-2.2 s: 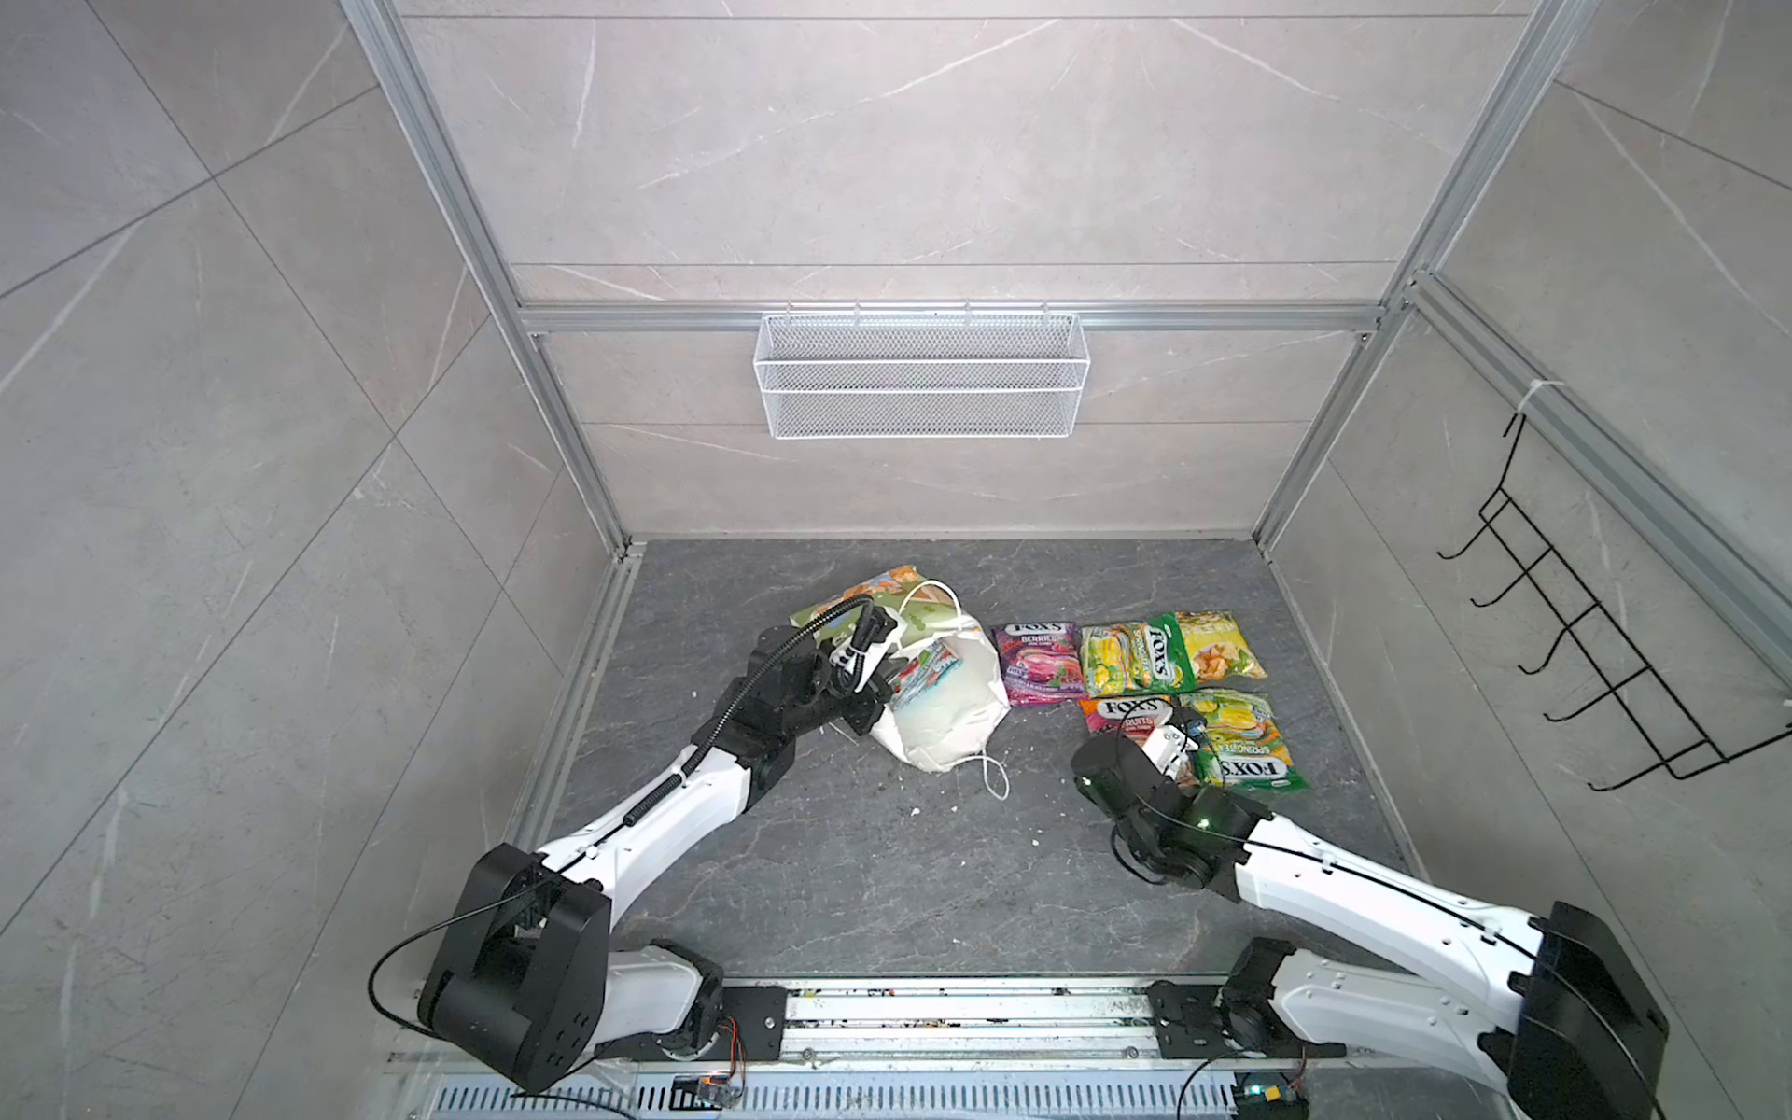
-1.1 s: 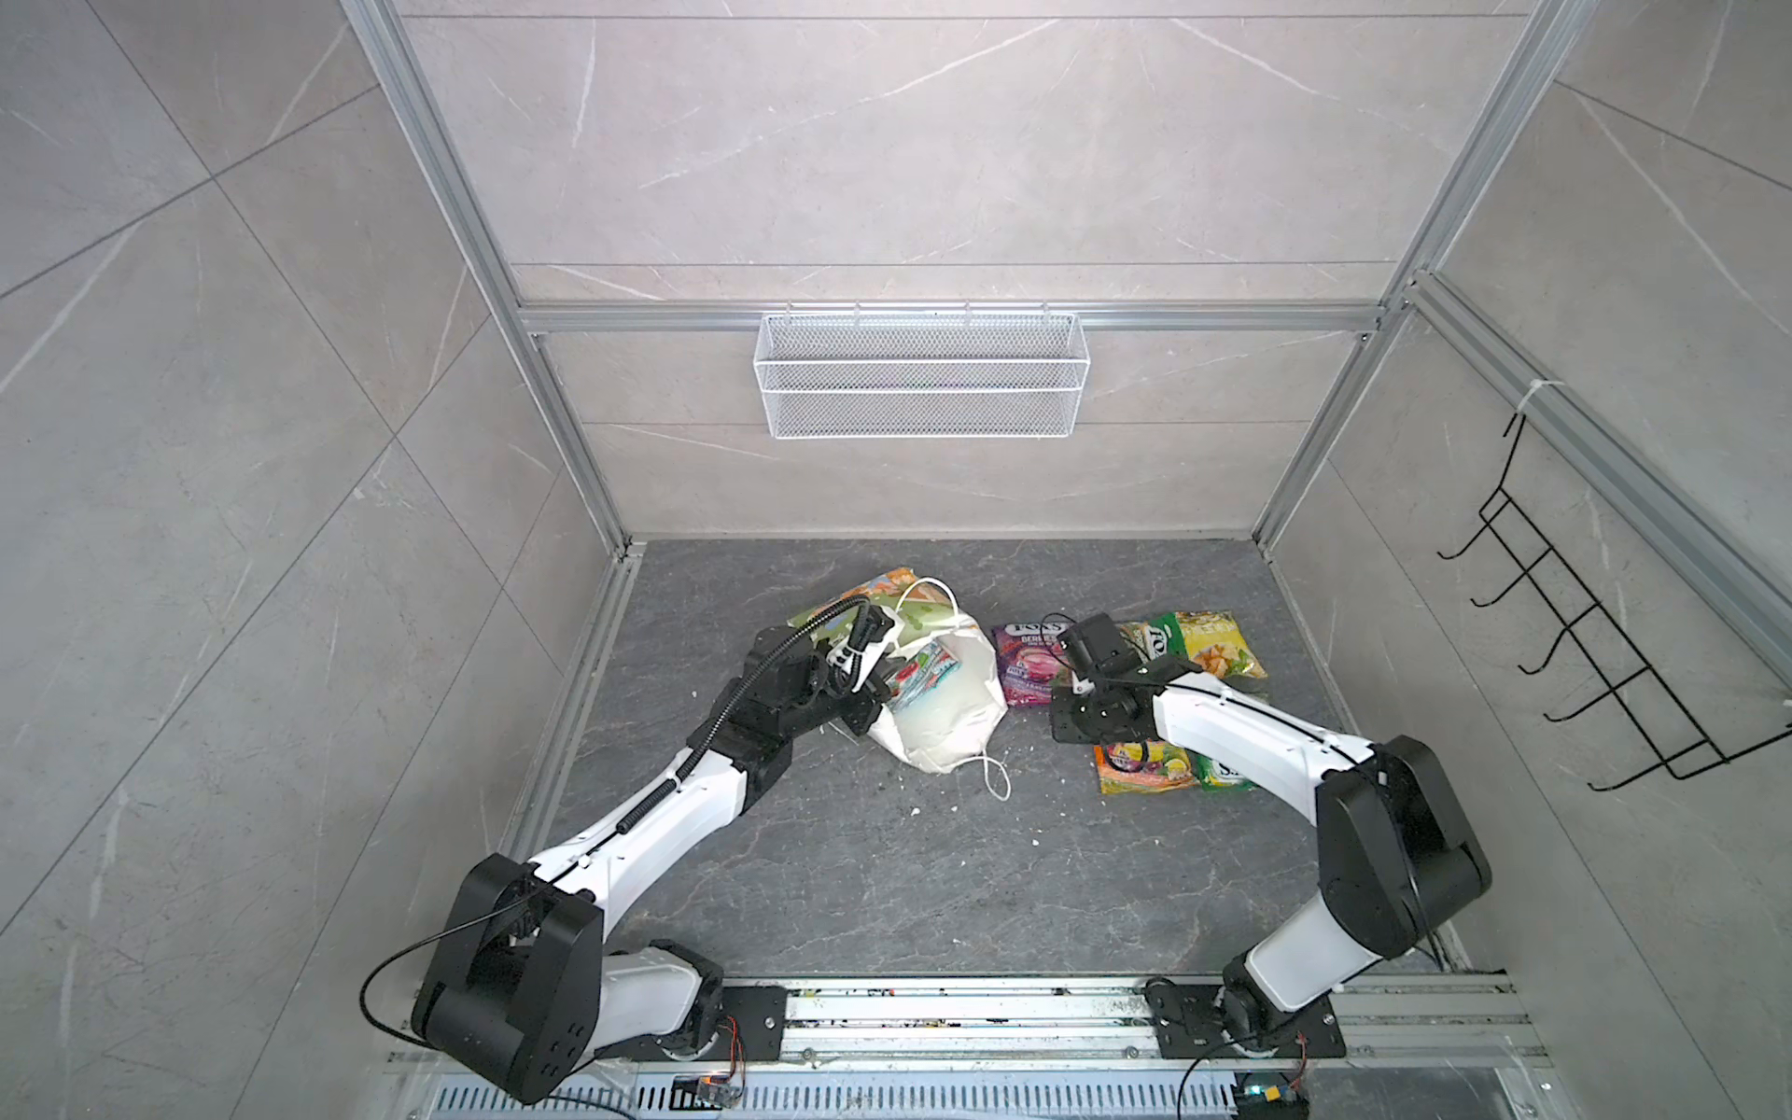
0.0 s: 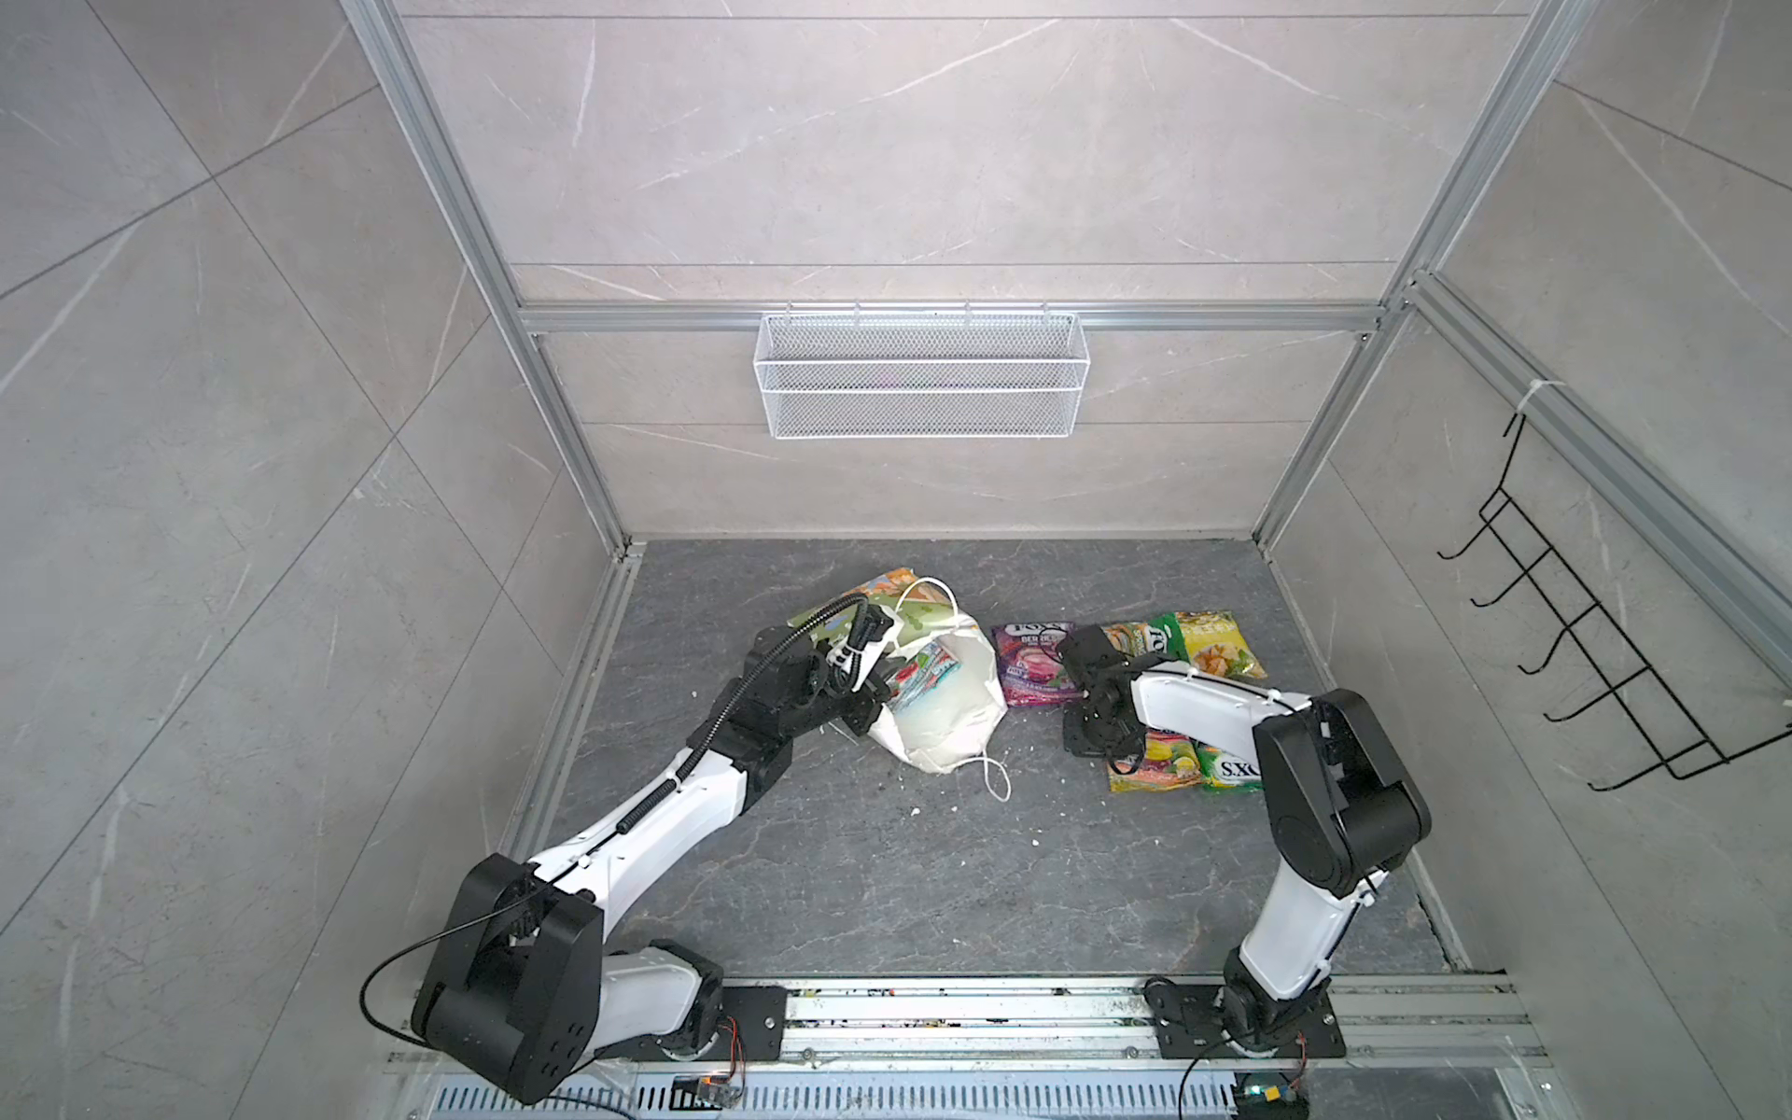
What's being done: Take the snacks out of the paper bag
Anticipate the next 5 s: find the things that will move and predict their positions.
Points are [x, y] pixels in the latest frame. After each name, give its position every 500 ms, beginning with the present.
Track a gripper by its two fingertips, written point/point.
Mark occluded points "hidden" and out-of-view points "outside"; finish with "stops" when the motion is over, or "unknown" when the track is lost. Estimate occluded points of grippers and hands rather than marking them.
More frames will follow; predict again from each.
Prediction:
robot's right gripper: [1089, 746]/[1103, 747] [1096, 714]/[1116, 717] [970, 729]/[988, 730] [920, 715]/[936, 717] [917, 700]/[935, 705] [913, 689]/[913, 690] [899, 684]/[918, 693] [909, 685]/[910, 685] [920, 682]/[921, 682] [917, 691]/[935, 700] [906, 691]/[925, 703]

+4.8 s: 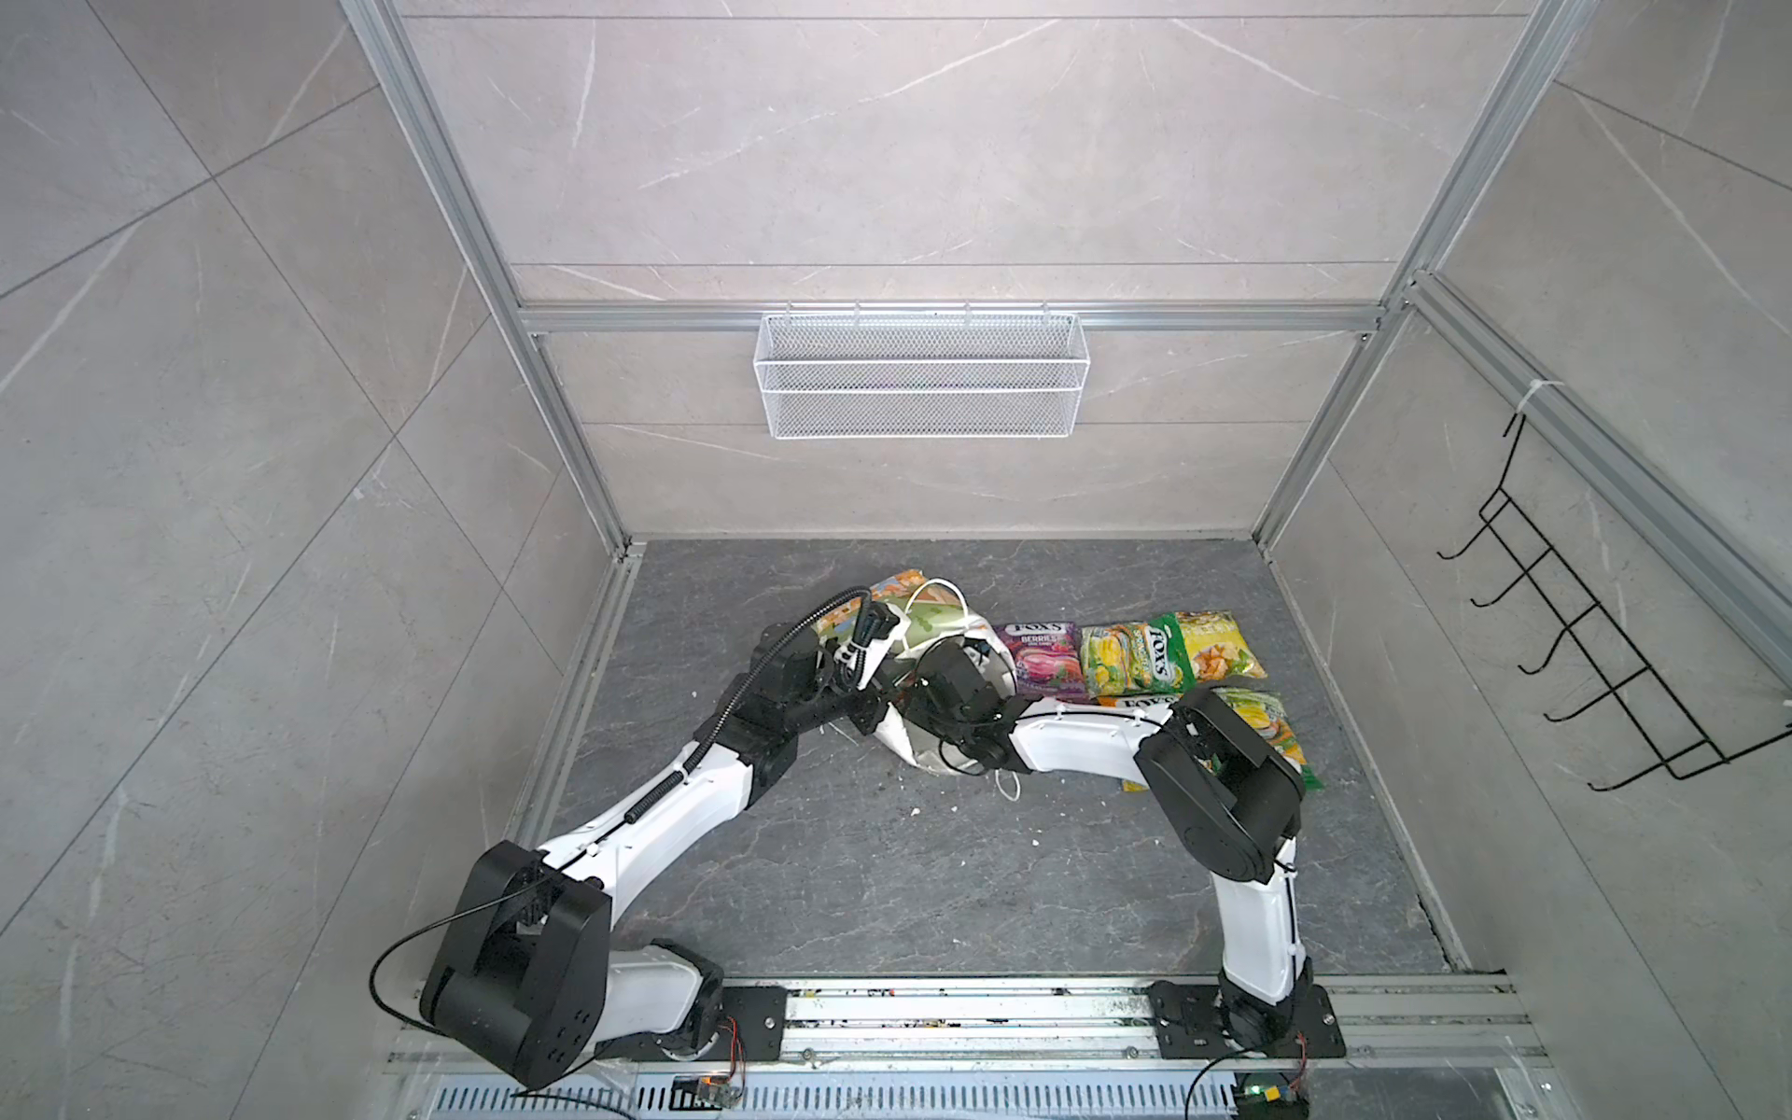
robot's right gripper: [907, 692]/[928, 704] [910, 694]/[916, 698] [919, 698]/[920, 698] [929, 698]/[930, 699] [936, 708]/[938, 710] [935, 715]/[952, 727] [922, 707]/[942, 723] [929, 699]/[936, 705] [933, 699]/[934, 700] stops

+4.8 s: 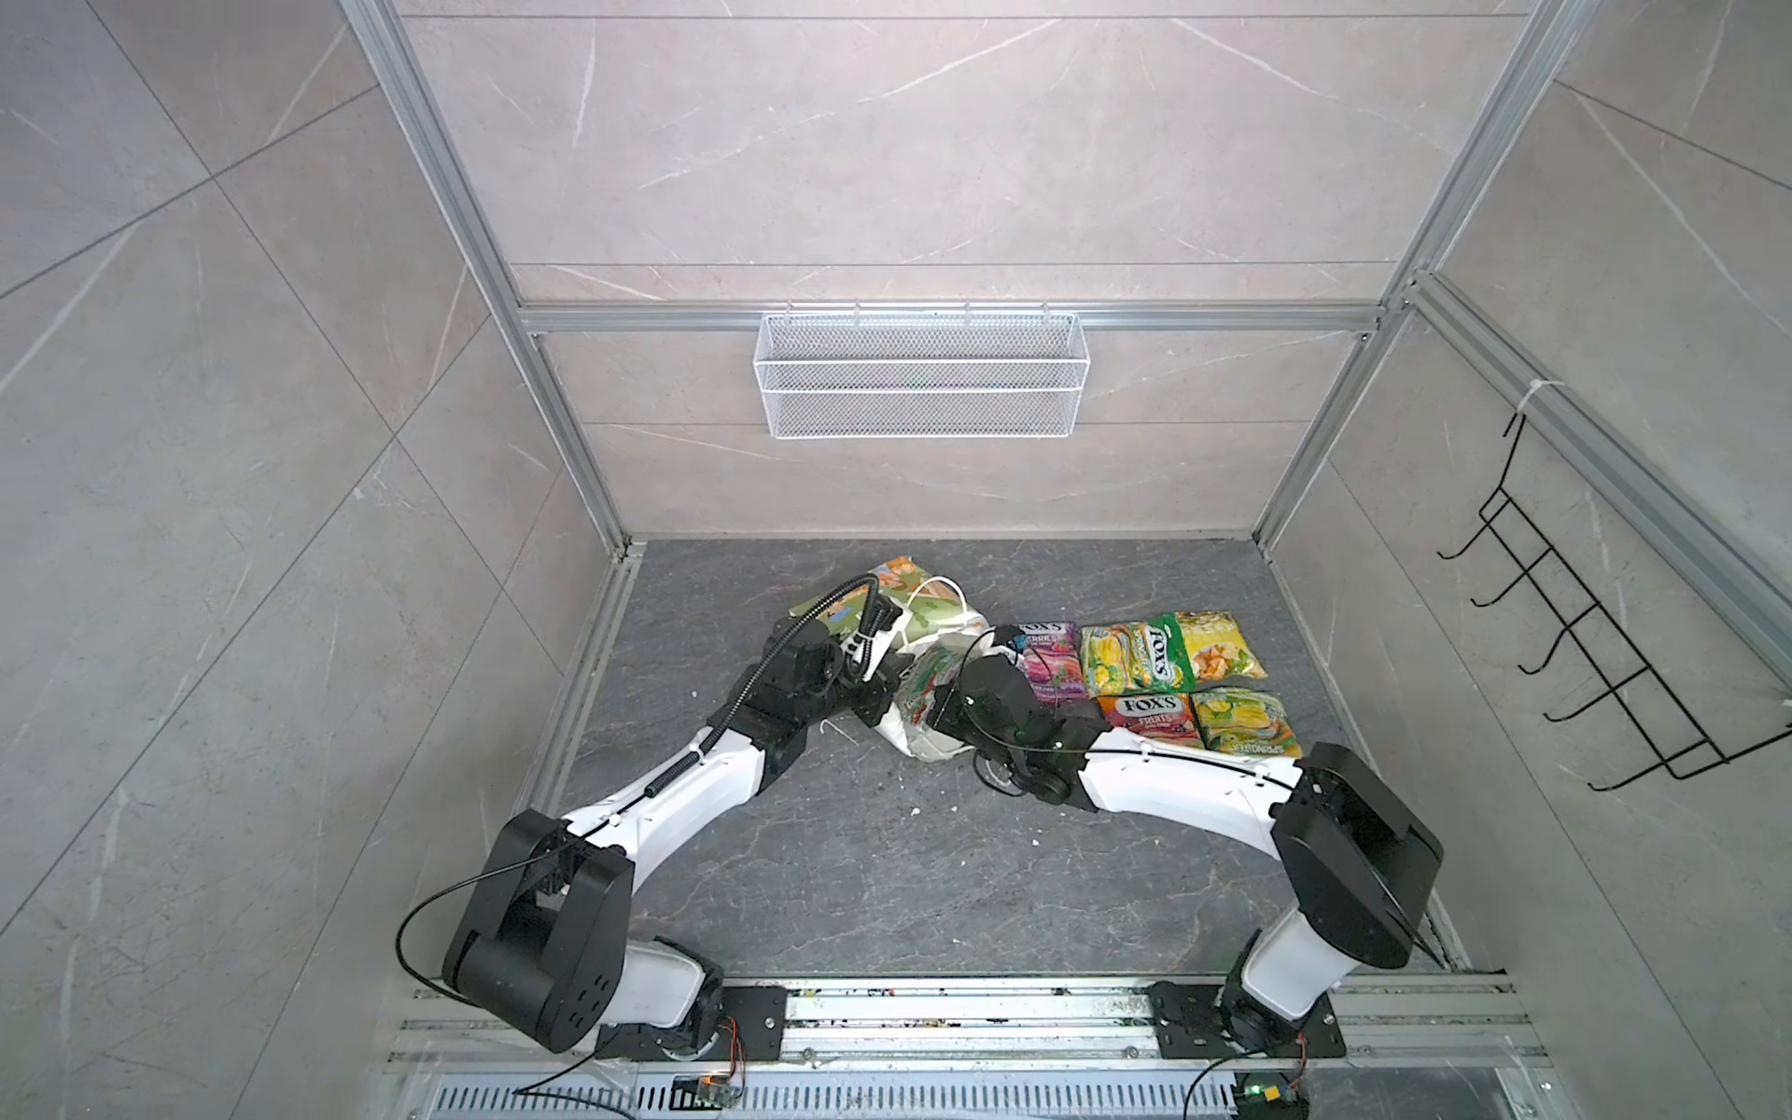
white printed paper bag: [907, 655] [906, 648] [896, 638] [888, 629] [895, 619] [869, 619] [872, 624] [870, 624] [858, 622] [827, 611] [823, 608]
teal candy packet: [932, 678] [937, 675] [948, 642] [969, 601] [1121, 544] [1090, 563] [1054, 584] [1010, 605] [958, 628] [931, 636] [951, 666]
robot's left gripper: [912, 654]/[912, 655] [905, 644]/[905, 644] [894, 626]/[894, 626] [884, 589]/[884, 589] [849, 558]/[849, 558] [820, 569]/[823, 568] [773, 570]/[811, 562] [756, 568]/[796, 563] [756, 670]/[791, 666] [765, 715]/[797, 712] [812, 702]/[847, 712]
robot's right gripper: [938, 692]/[939, 692] [944, 691]/[945, 691] [942, 668]/[943, 668] [988, 599]/[989, 599] [1120, 527]/[1121, 527] [1095, 551]/[1096, 551] [1057, 569]/[1058, 569] [1021, 590]/[1022, 590] [962, 614]/[962, 614] [918, 597]/[919, 596] [961, 651]/[962, 651]

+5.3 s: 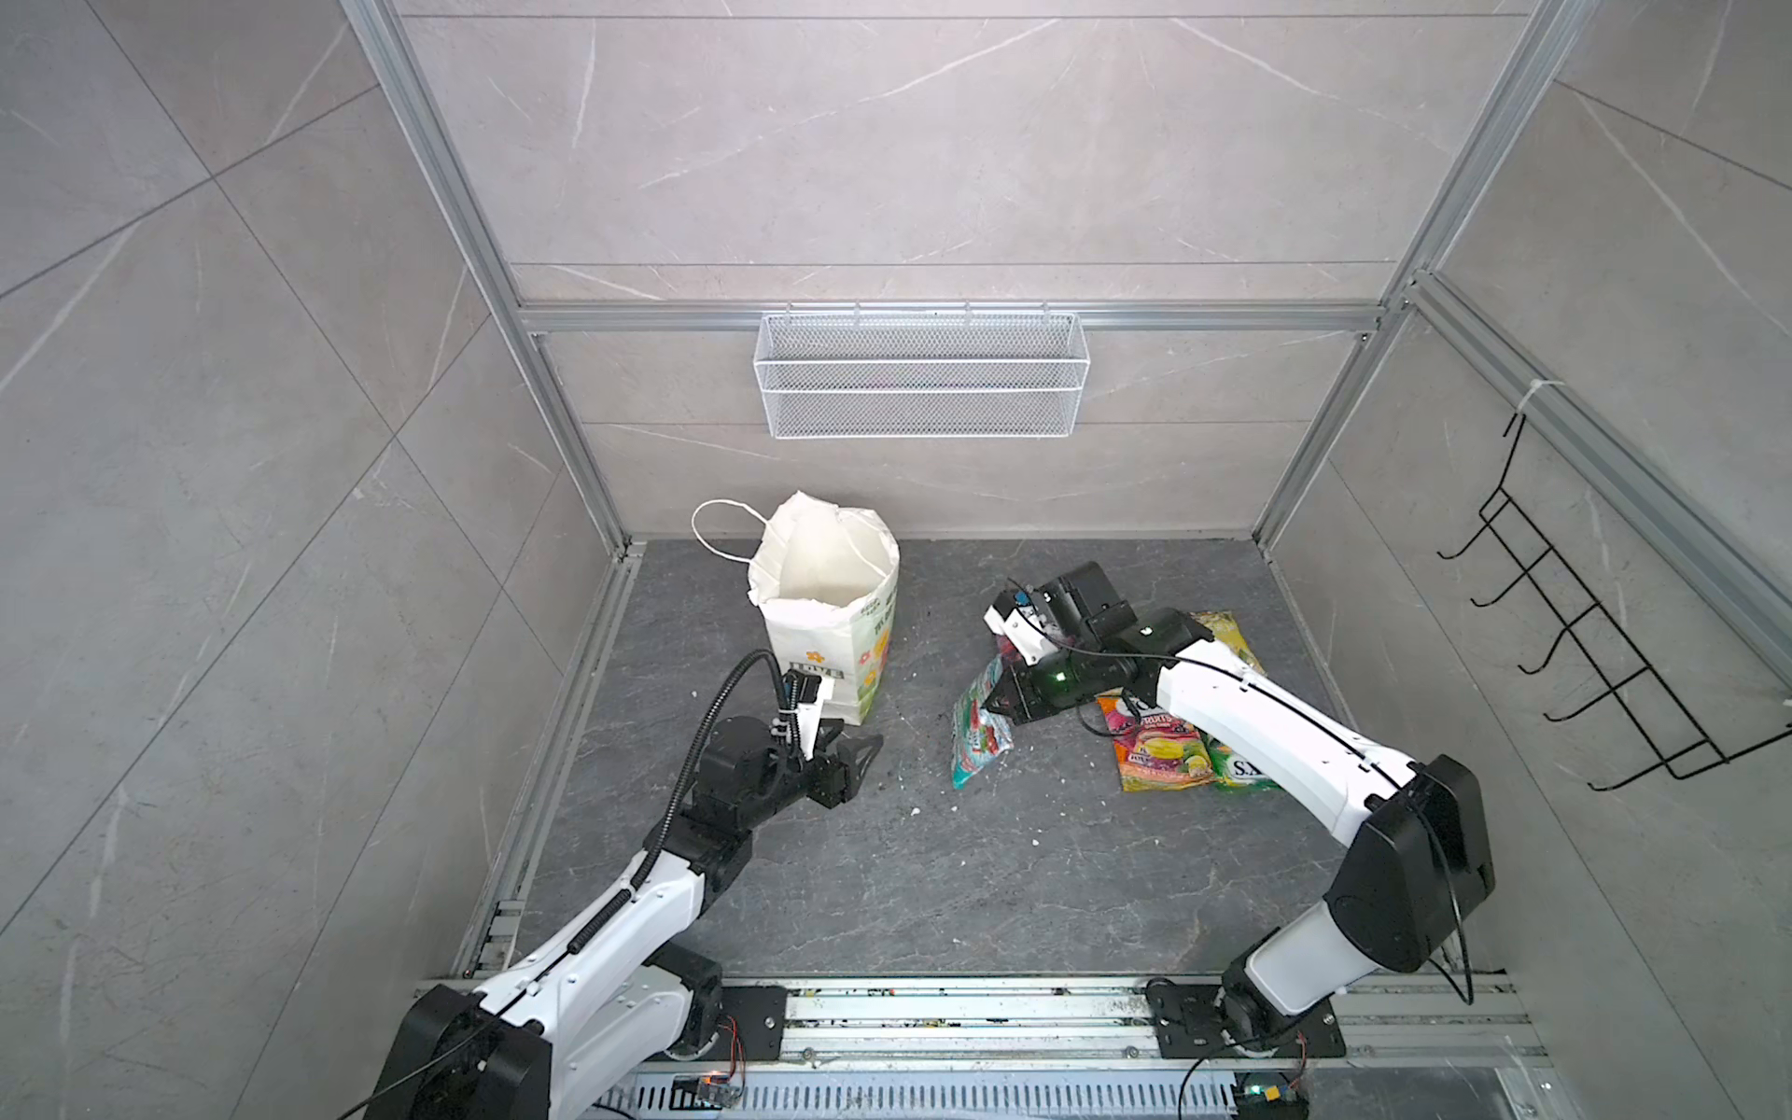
teal candy packet: [980, 722] [980, 736] [1002, 753] [1019, 750] [1036, 747] [1052, 745] stops
robot's left gripper: [846, 722]/[880, 739] [853, 723]/[888, 741] [855, 722]/[890, 739] [857, 718]/[892, 736] [857, 718]/[892, 736] [858, 719]/[892, 737] [857, 719]/[892, 736] [791, 673]/[837, 691] [667, 736]/[743, 724] [641, 752]/[712, 738] [675, 715]/[744, 709]
robot's right gripper: [990, 707]/[990, 706] [991, 721]/[992, 721] [1036, 741]/[1036, 741] [1074, 746]/[1075, 746] [1092, 745]/[1093, 744] [1095, 746]/[1096, 746] [1092, 743]/[1112, 741] [1106, 677]/[1152, 677] [1134, 682]/[1196, 687] [1146, 694]/[1216, 703] [1141, 685]/[1216, 693]

